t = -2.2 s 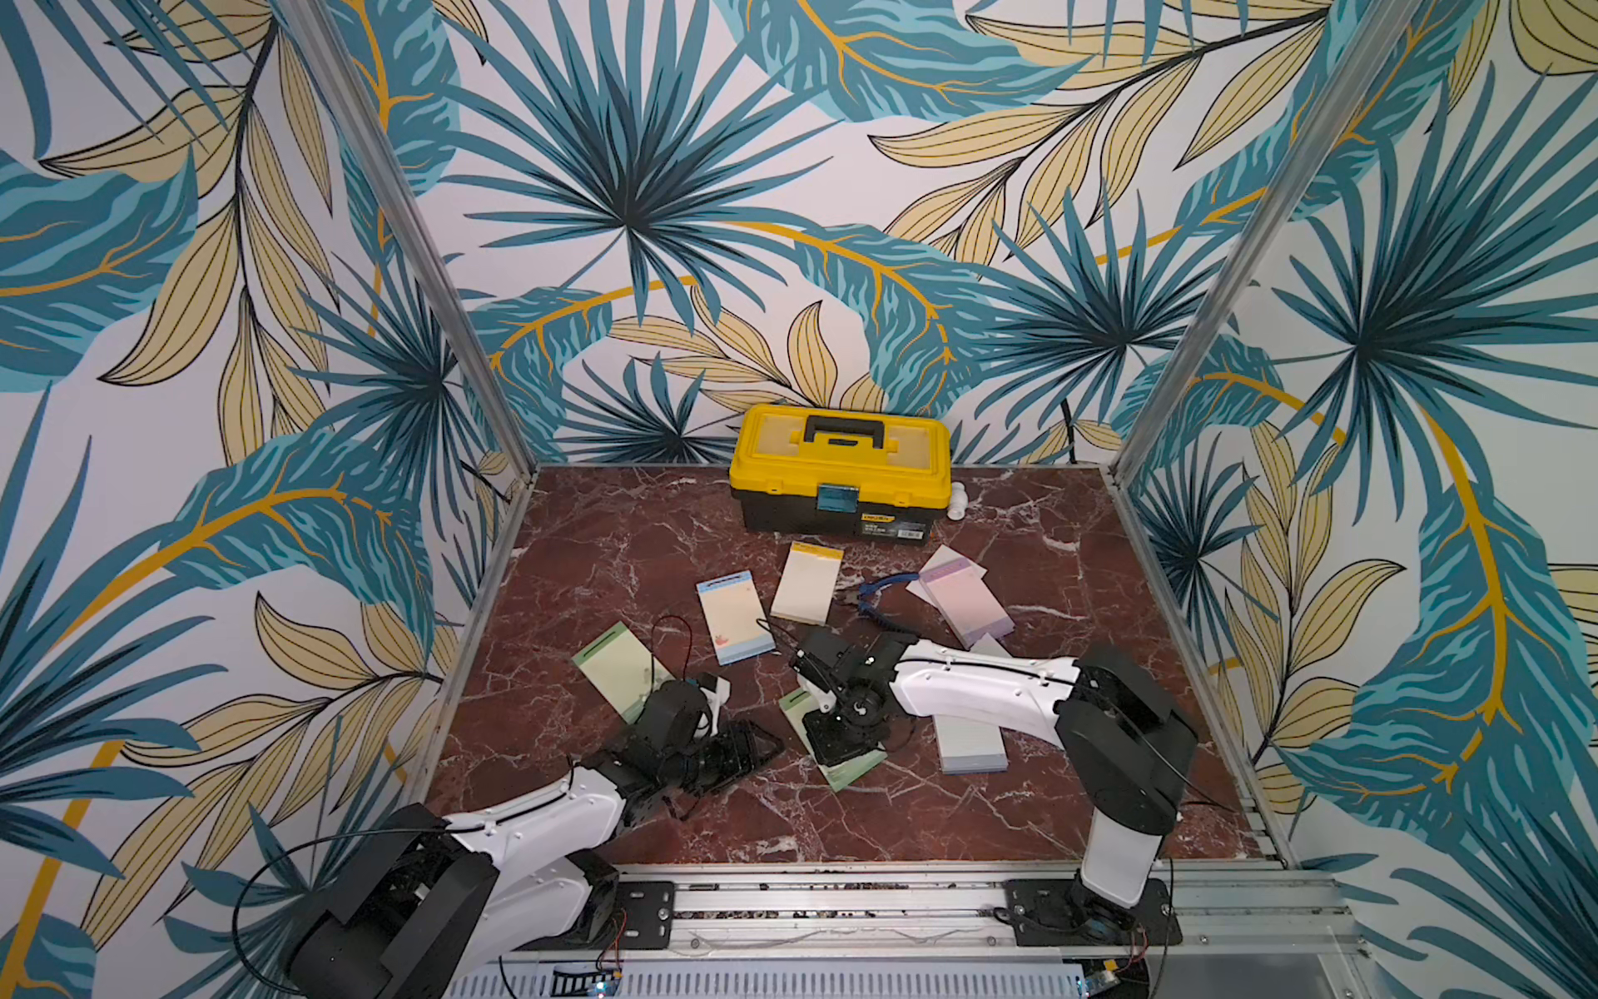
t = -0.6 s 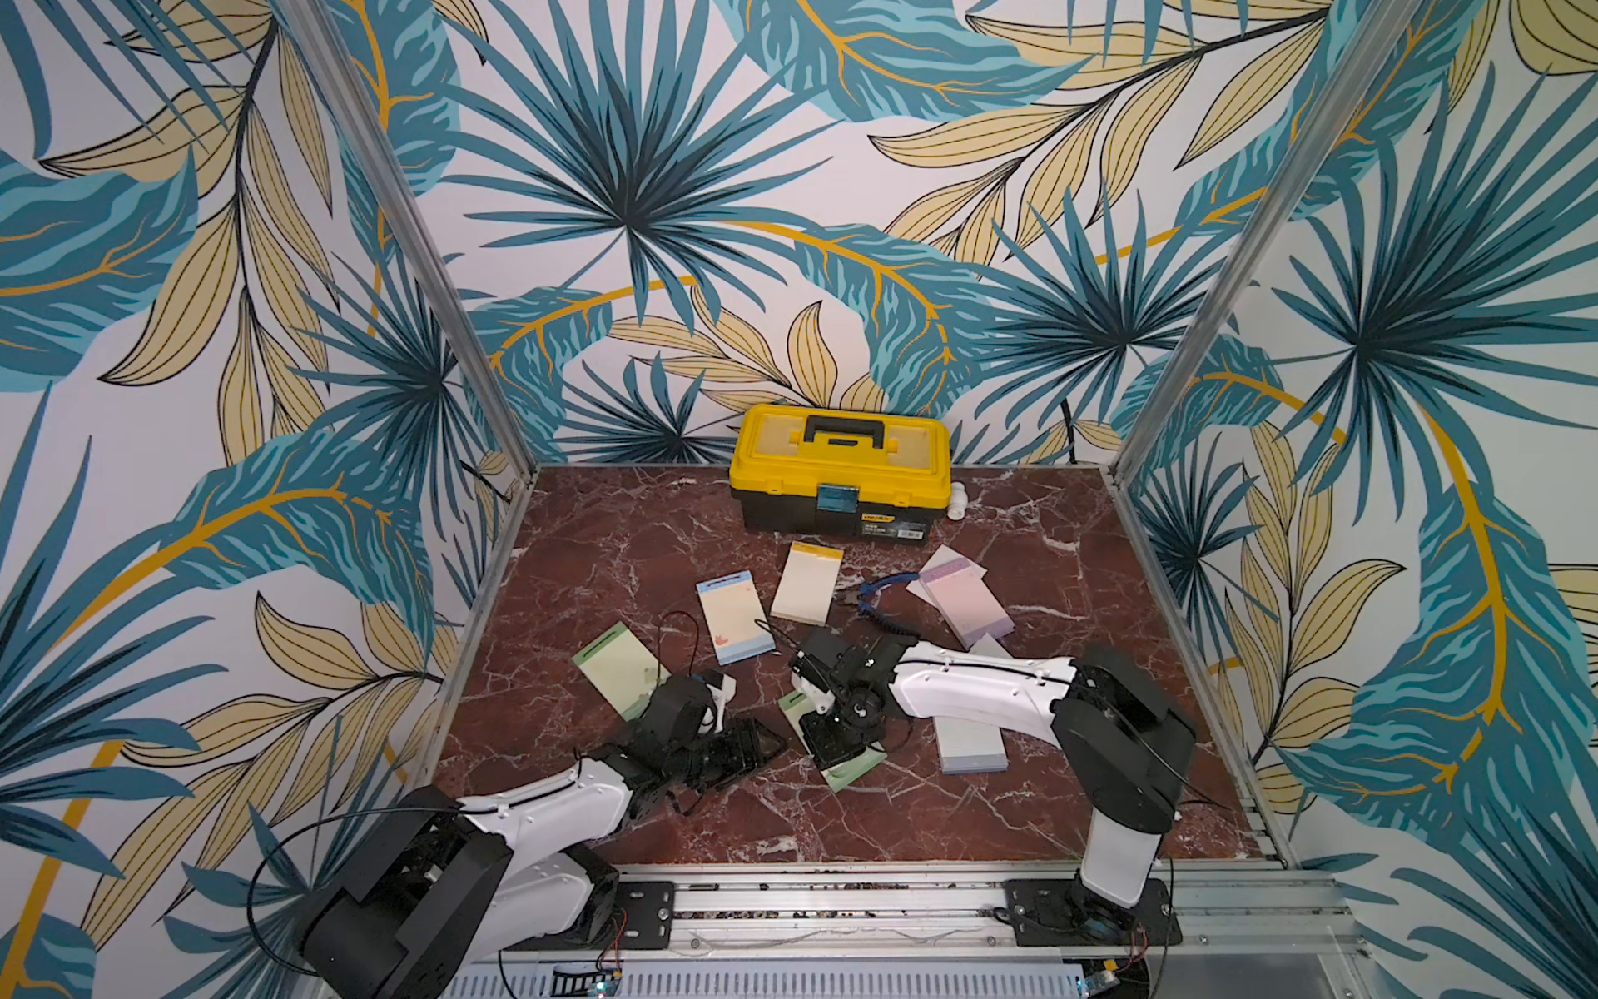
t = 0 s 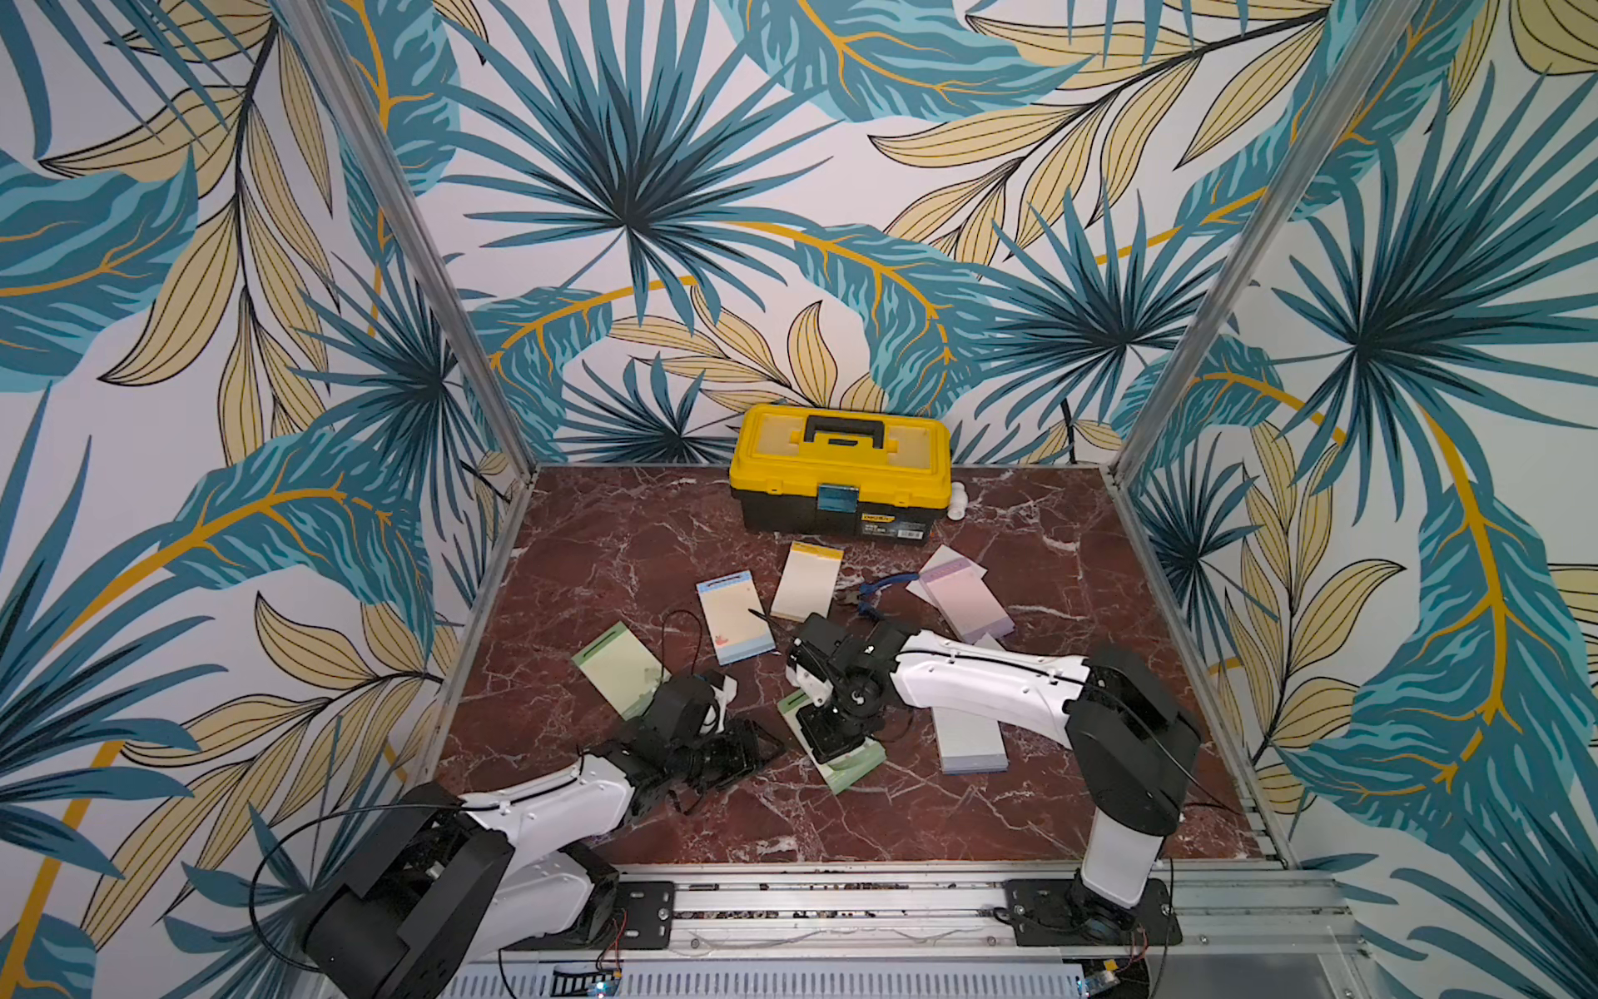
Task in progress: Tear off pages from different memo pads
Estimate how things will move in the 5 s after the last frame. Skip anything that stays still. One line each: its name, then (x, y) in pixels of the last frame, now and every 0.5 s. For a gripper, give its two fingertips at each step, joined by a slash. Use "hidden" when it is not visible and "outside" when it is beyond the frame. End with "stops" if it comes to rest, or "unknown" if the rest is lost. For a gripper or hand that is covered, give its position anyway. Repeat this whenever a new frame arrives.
left gripper: (784, 742)/(779, 754) (804, 734)/(802, 749) (812, 734)/(810, 749) (820, 732)/(815, 747) (822, 732)/(816, 747) (805, 736)/(800, 749) (788, 741)/(783, 753) stops

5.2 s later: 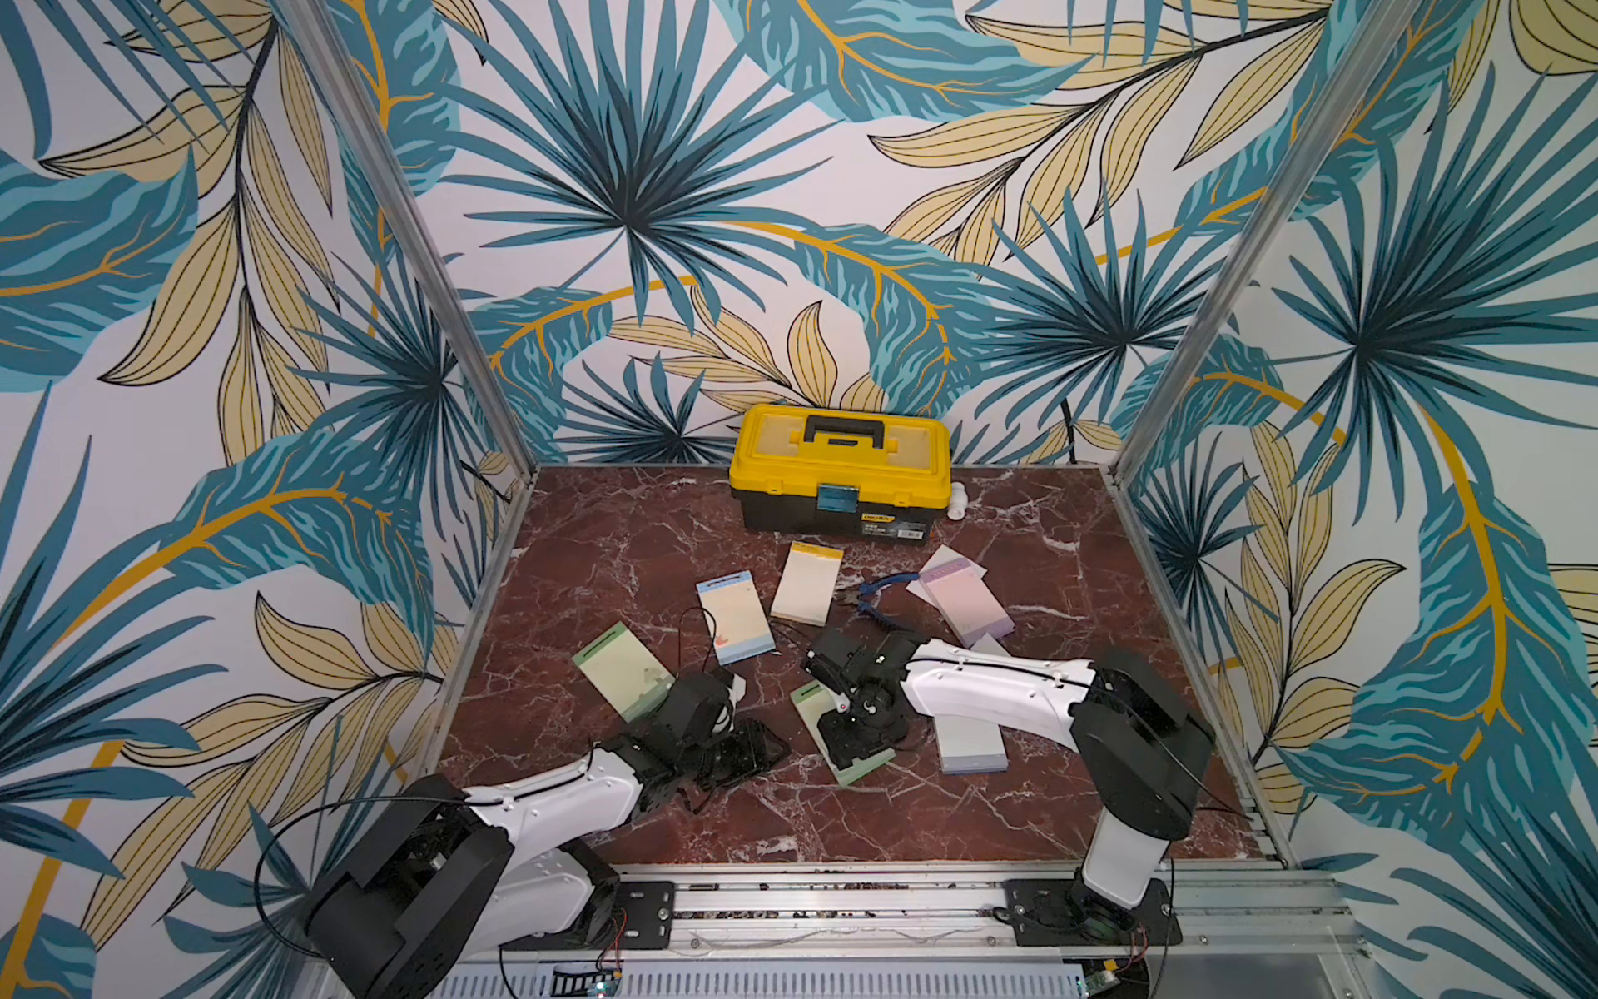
right gripper: (831, 759)/(846, 767) (826, 764)/(842, 774) (826, 772)/(842, 782) (826, 772)/(842, 782) (830, 768)/(845, 778) (833, 765)/(848, 775) (832, 764)/(847, 774) (827, 742)/(842, 750) (834, 727)/(849, 734) (834, 737)/(849, 744) (830, 753)/(845, 760)

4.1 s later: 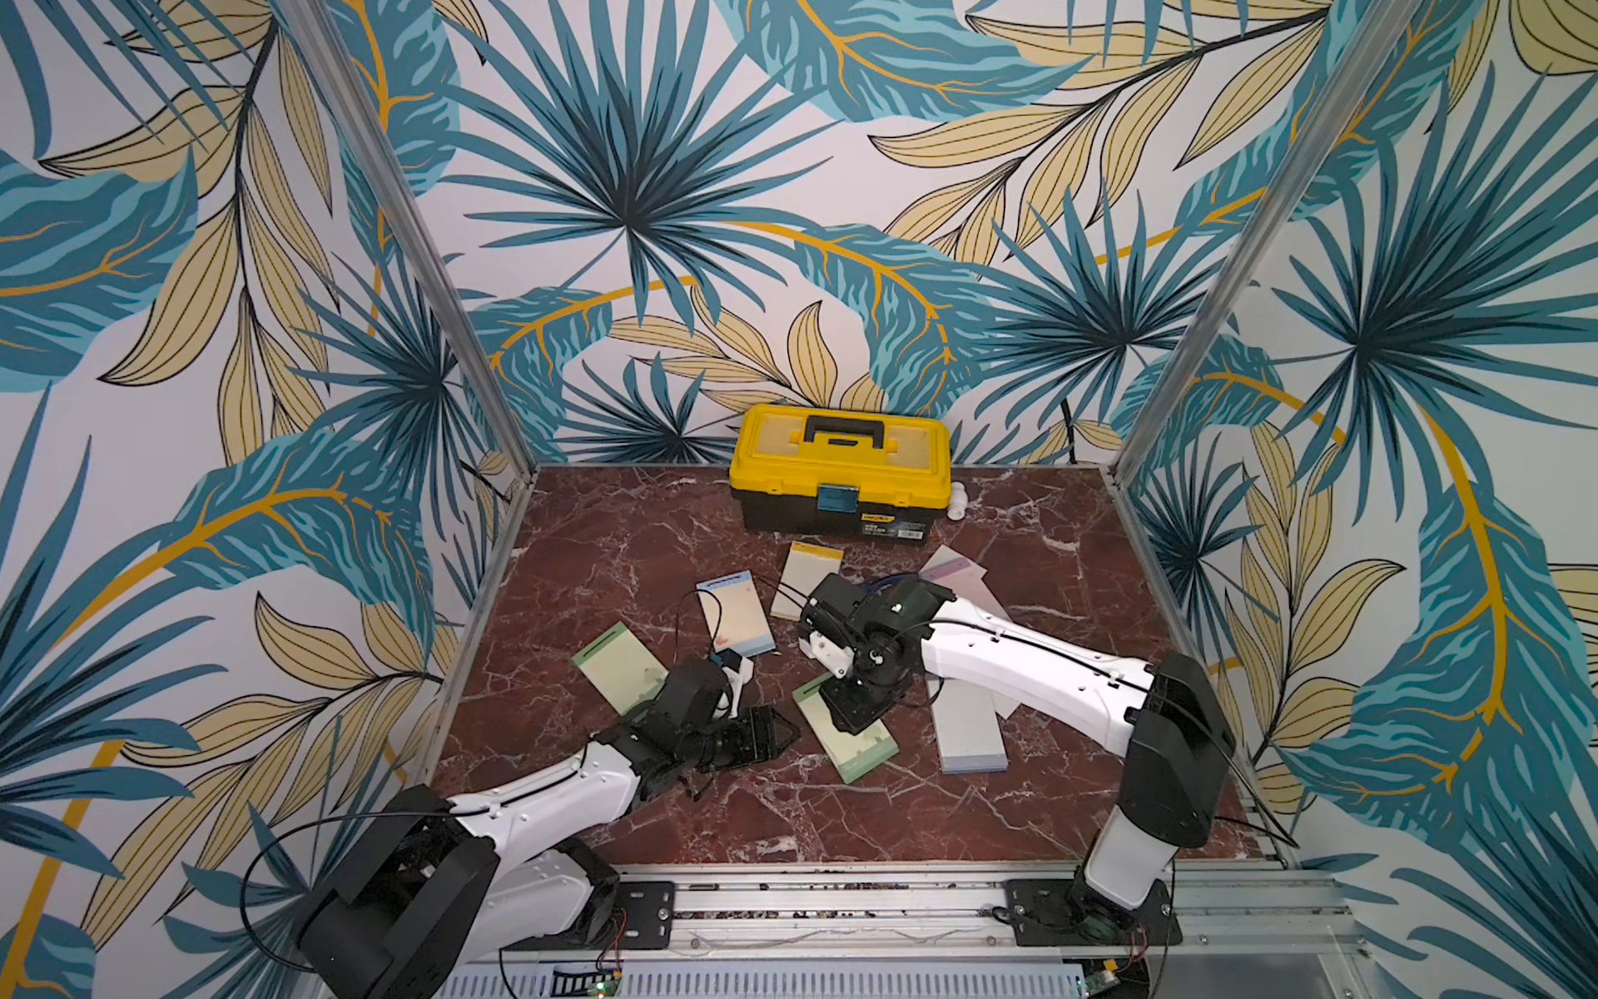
right gripper: (836, 724)/(851, 732) (833, 740)/(848, 748) (830, 756)/(845, 763) (826, 772)/(842, 779) (825, 770)/(840, 778) (824, 765)/(839, 772) (824, 753)/(839, 760) (824, 741)/(839, 749) (823, 731)/(838, 738) (825, 730)/(839, 738) (838, 741)/(853, 749)

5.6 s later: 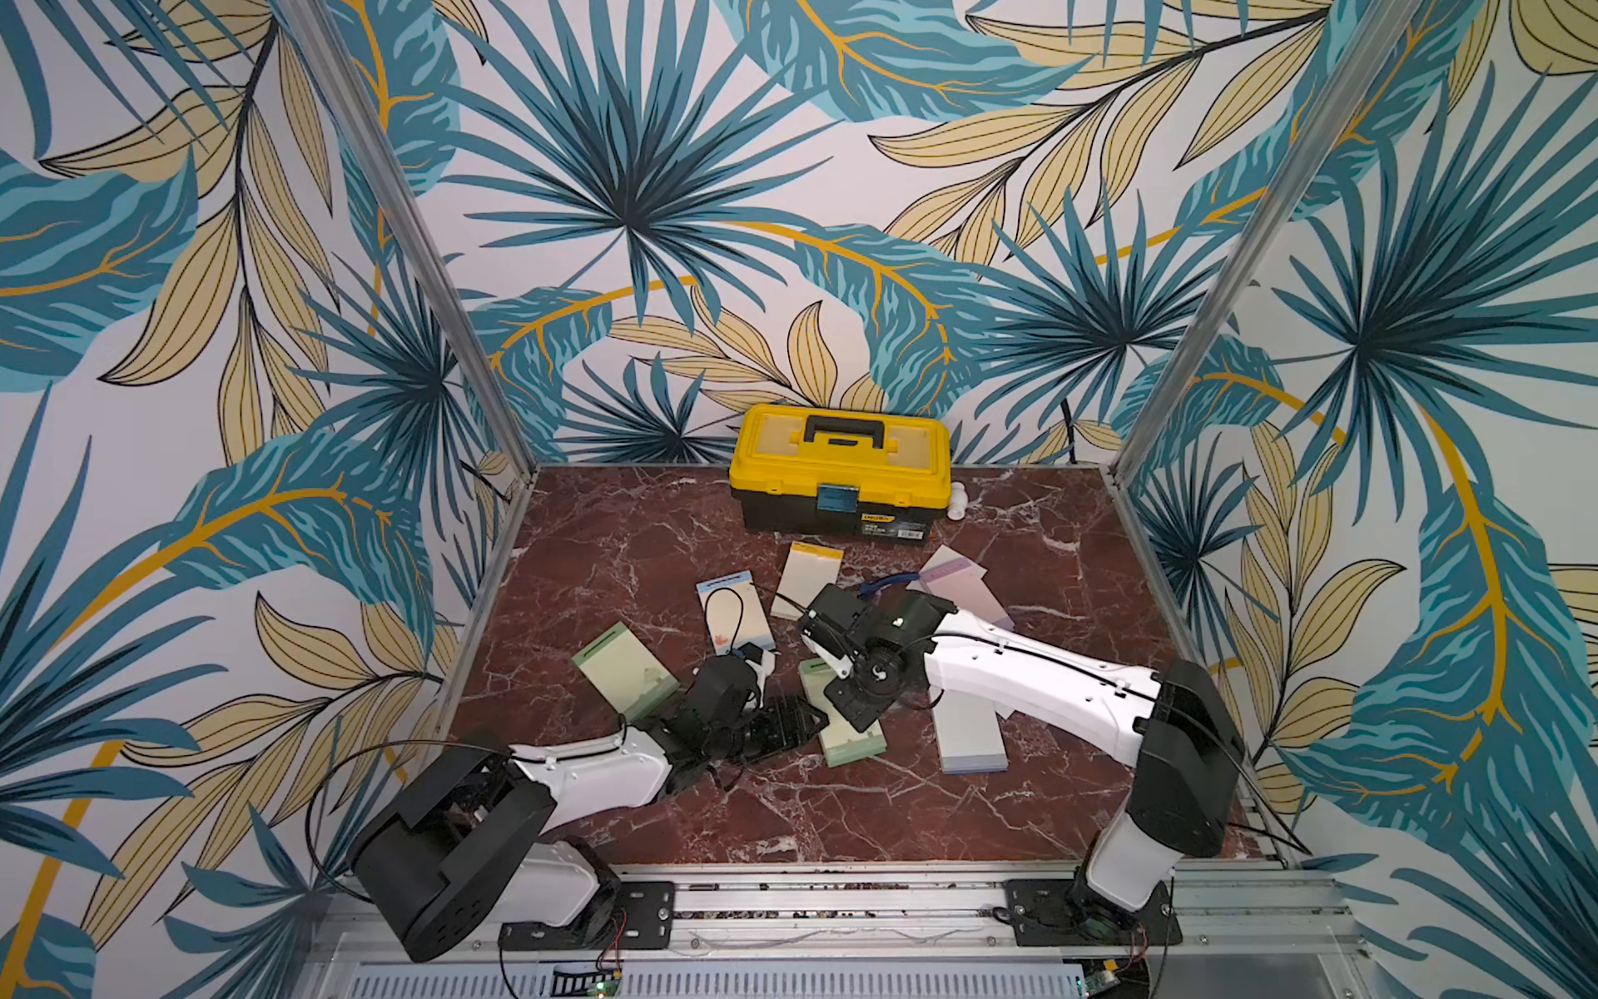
green memo pad: (842, 709) (819, 694) (822, 694) (818, 700) (814, 706) (823, 703) (852, 686) (871, 676) stops
pale green memo page: (842, 709) (822, 692) (829, 687) (871, 651) (913, 616) (939, 594) hidden hidden (1042, 609) stops
left gripper: (826, 712)/(824, 727) (826, 704)/(824, 719) (826, 689)/(824, 704) (819, 698)/(816, 711) (811, 707)/(809, 718) (818, 703)/(815, 713) (845, 683)/(843, 693) (865, 669)/(863, 679) (861, 657)/(858, 668) (783, 634)/(778, 647) (732, 615)/(728, 630)
right gripper: (849, 724)/(861, 729) (864, 714)/(871, 719) (879, 709)/(886, 714) (906, 666)/(911, 672) (933, 623)/(936, 630) (962, 593)/(967, 600) (995, 583)/(1006, 589) (996, 588)/(1011, 594) (960, 596)/(977, 605) (865, 581)/(880, 594) (780, 572)/(793, 588)

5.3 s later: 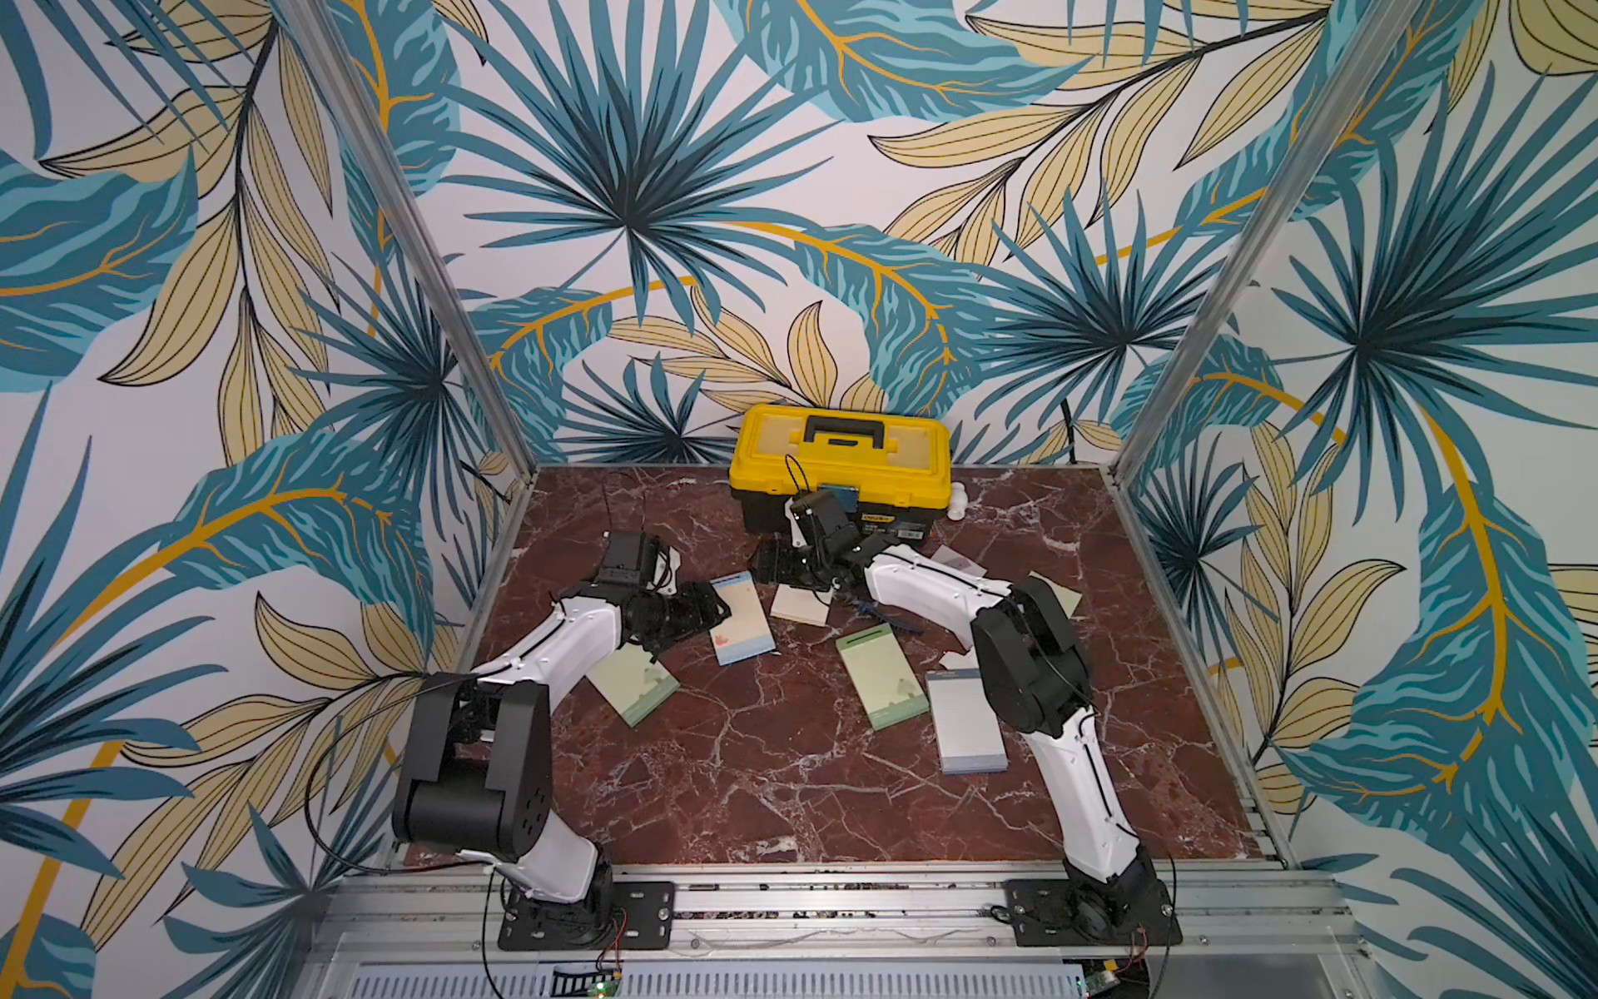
green memo pad: (881, 674) (881, 674) (881, 674) (881, 674) (881, 674) (893, 696) (899, 708) stops
cream memo pad with yellow top: (807, 582) (807, 582) (807, 582) (807, 582) (807, 596) (803, 643) stops
left gripper: (729, 604)/(727, 617) (739, 594)/(737, 607) (743, 598)/(739, 611) (747, 602)/(742, 614) (749, 604)/(744, 616) (759, 616)/(754, 631) (759, 641)/(754, 654) (756, 661)/(752, 673) stops
right gripper: (752, 564)/(762, 582) (772, 539)/(776, 559) (785, 556)/(794, 577) (799, 572)/(811, 594) (797, 596)/(814, 619) (798, 650)/(818, 672) (789, 659)/(806, 683) (773, 662)/(787, 685) (760, 671)/(774, 690) stops

